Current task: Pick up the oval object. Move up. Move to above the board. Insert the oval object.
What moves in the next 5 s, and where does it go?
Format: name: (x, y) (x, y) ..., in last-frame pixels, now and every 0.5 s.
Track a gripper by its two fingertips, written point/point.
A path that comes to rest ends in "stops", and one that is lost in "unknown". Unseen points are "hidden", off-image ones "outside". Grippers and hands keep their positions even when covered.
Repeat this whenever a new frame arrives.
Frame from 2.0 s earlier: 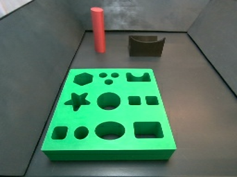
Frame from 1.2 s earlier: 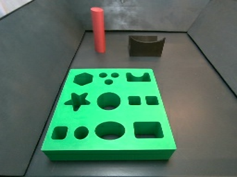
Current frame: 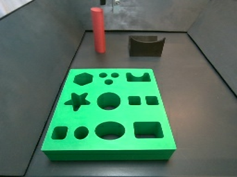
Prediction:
red oval peg: (98, 30) (98, 30) (98, 30) (98, 30) (98, 30) (98, 30) (98, 29) (98, 30) (97, 26) (95, 14) (91, 4)
gripper: (115, 12)/(104, 6) (105, 14)/(96, 7) (103, 19)/(95, 11) (103, 24)/(95, 16) (103, 25)/(94, 18) (104, 26)/(94, 19) (102, 24)/(97, 21) (102, 25)/(97, 21) (103, 22)/(98, 19) (99, 5)/(94, 2) outside

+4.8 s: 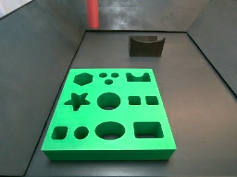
red oval peg: (92, 6) (90, 1) (95, 2) (100, 3) (106, 3) (110, 4) (112, 7) (109, 16) (106, 25) (105, 37) (105, 52)
gripper: outside outside outside outside outside outside outside outside outside (122, 19)/(92, 18) (121, 41)/(92, 41)

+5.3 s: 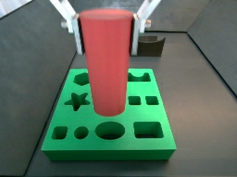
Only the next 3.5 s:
red oval peg: (107, 61) (108, 74) (108, 88) (108, 96) (108, 96) (107, 96) (102, 98) (109, 100)
gripper: (124, 52)/(95, 52) (125, 70)/(97, 71) (121, 81)/(94, 82) (124, 88)/(98, 89) (125, 86)/(99, 87) (121, 90)/(94, 90) (118, 96)/(90, 95) (125, 100)/(99, 99)

